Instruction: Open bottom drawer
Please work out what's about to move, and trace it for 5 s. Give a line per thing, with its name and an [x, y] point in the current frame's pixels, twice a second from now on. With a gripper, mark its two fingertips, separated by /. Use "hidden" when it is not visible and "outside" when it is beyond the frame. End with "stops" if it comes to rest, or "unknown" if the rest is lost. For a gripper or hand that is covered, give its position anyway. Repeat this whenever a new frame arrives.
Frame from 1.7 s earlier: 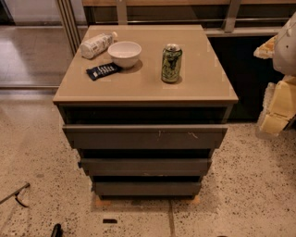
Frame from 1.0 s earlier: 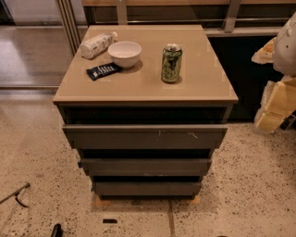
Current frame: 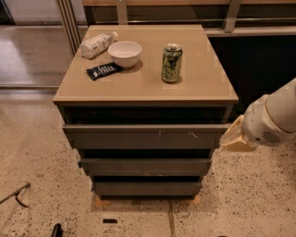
robot gripper: [221, 142]/[222, 146] [212, 156]/[213, 159] [202, 169]/[202, 172] [191, 181]/[192, 184] [180, 194]/[181, 197] [180, 194]/[181, 197] [177, 193]/[178, 196] [174, 193]/[175, 195] [173, 193]/[174, 196] [174, 192]/[174, 198] [177, 189]/[175, 206]

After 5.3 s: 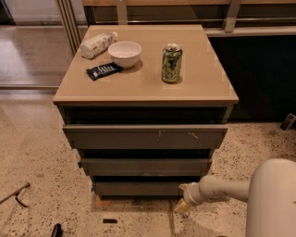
robot gripper: [179, 187]/[175, 211] [184, 179]/[178, 218] [185, 178]/[179, 218] [184, 177]/[180, 215] [183, 177]/[180, 215] [182, 177]/[180, 215] [181, 177]/[178, 214] [180, 177]/[177, 214] [181, 178]/[177, 213] stops

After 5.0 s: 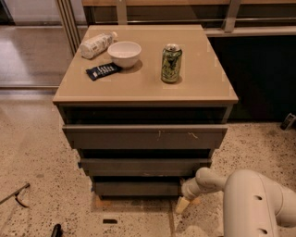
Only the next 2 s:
gray bottom drawer: [147, 187] [147, 188] [147, 190] [147, 193] [147, 197]
robot gripper: [181, 180]/[177, 212] [180, 181]/[177, 214] [181, 184]/[178, 218] [183, 190]/[182, 224] [184, 197]/[185, 231]

